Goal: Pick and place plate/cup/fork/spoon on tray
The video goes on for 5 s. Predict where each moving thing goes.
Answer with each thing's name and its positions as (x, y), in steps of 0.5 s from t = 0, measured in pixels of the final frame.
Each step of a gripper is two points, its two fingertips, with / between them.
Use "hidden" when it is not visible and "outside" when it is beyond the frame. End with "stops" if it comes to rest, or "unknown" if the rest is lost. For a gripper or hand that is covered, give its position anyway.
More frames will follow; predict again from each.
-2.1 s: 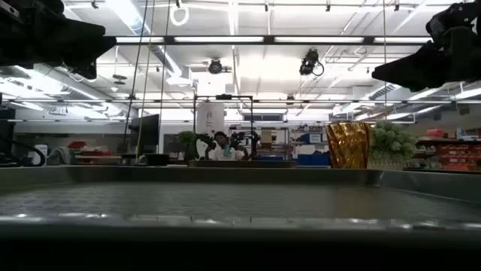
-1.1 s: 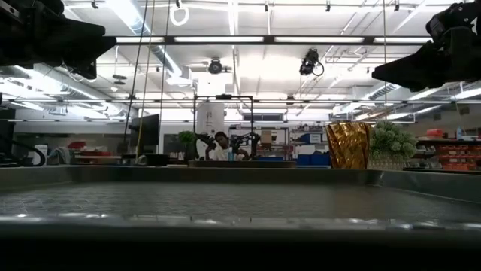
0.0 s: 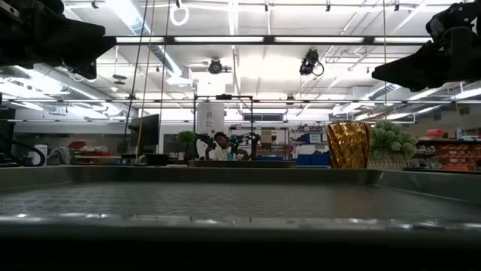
robot's left gripper: (116, 41)/(105, 31) (117, 33)/(108, 20) (124, 45)/(118, 35) (155, 60)/(156, 52) (212, 76)/(217, 71) (279, 90)/(283, 86) (324, 110)/(327, 109) (336, 110)/(339, 111) (342, 116)/(343, 120) (336, 125)/(336, 129) (333, 128)/(332, 131)

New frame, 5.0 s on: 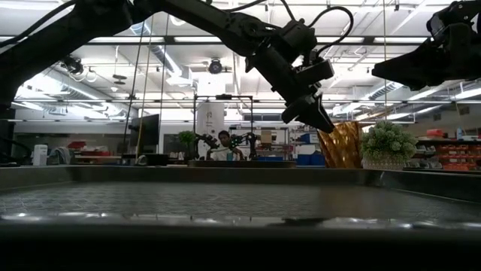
amber faceted cup: (341, 148) (328, 129) (300, 119) (266, 120) (236, 119) (269, 96) (348, 93) (346, 119) (345, 135) (349, 138) (349, 138)
robot's left gripper: (333, 128)/(332, 131) (327, 109)/(327, 109) (303, 71)/(303, 71) (263, 104)/(263, 103) (254, 72)/(254, 72) (273, 57)/(274, 57) (359, 59)/(360, 58) (361, 86)/(362, 85) (355, 96)/(359, 94) (356, 71)/(368, 65) (265, 124)/(268, 126)

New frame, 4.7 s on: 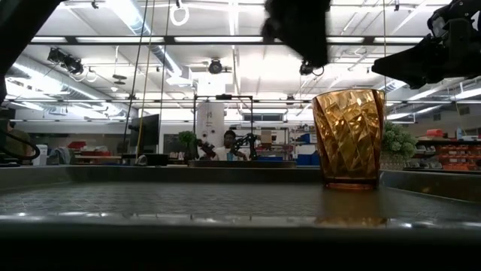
dark round plate: (242, 166) (242, 166) (242, 166) (242, 166) (242, 166) (229, 146) (212, 120) (153, 101) (151, 141) (169, 174) (182, 177)
robot's left gripper: (318, 71)/(326, 67) (246, 145)/(247, 148) (206, 155)/(206, 155) (231, 147)/(232, 151) (228, 169)/(227, 176) (228, 149)/(228, 150) (228, 86)/(228, 86) (190, 37)/(190, 36) (224, 69)/(226, 65) (236, 97)/(266, 67) (87, 110)/(96, 117)

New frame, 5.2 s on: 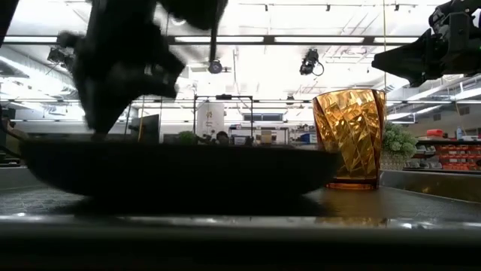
dark round plate: (181, 175) (265, 175) (331, 173) stops
robot's left gripper: (90, 132)/(97, 139) (123, 175)/(126, 177) (160, 186)/(164, 185) (218, 117)/(221, 117) (280, 62)/(281, 64) (290, 56)/(289, 58) (239, 28)/(239, 28) (192, 46)/(192, 46) (179, 35)/(179, 35) (162, 13)/(161, 13) (161, 10)/(161, 10)
robot's right gripper: (373, 60)/(372, 65) (373, 59)/(372, 64) (373, 59)/(372, 64) (373, 59)/(372, 64) (373, 59)/(372, 64) (374, 50)/(372, 58) (374, 103)/(377, 109) (392, 164)/(396, 167) (389, 169)/(392, 168) (387, 175)/(390, 174) (387, 182)/(388, 180)

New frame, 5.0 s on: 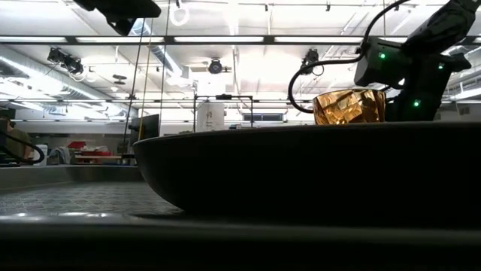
fork with orange handle: hidden hidden (304, 62) (286, 43) (268, 31) (258, 20) (259, 16) (260, 16) (245, 21) (169, 45) (79, 77)
robot's left gripper: (161, 10)/(161, 10) (160, 13)/(160, 13) (176, 44)/(177, 38) (219, 49)/(227, 44) (254, 33)/(263, 26) (269, 19)/(275, 8) (273, 8)/(275, 2) (272, 7)/(273, 3) (270, 10)/(271, 6) (201, 34)/(200, 26) (108, 100)/(109, 89)
robot's right gripper: (387, 182)/(388, 180) (383, 171)/(383, 171) (323, 92)/(323, 93) (279, 21)/(279, 22) (255, 0)/(255, 1) outside outside outside outside outside outside

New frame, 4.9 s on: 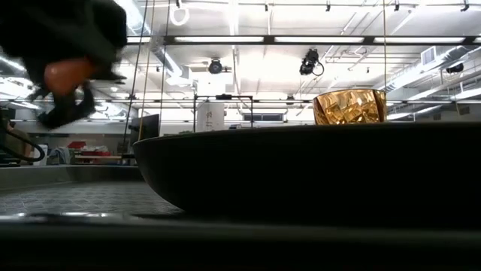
dark round plate: (333, 173) (336, 174) (339, 174) (339, 174) (339, 174) (339, 174) (339, 174) (345, 174) stops
fork with orange handle: (79, 73) (79, 93) (79, 112) (118, 163) (147, 201) (147, 201) (147, 201) (147, 191) hidden (128, 201) (129, 201)
robot's left gripper: (118, 73)/(117, 61) (76, 142)/(80, 129) (106, 158)/(112, 141) (76, 152)/(89, 111) (52, 164)/(50, 145) (154, 134)/(150, 130) (203, 147)/(199, 137) (202, 178)/(196, 169) (179, 184)/(171, 176) (181, 167)/(172, 160) (200, 164)/(193, 159)

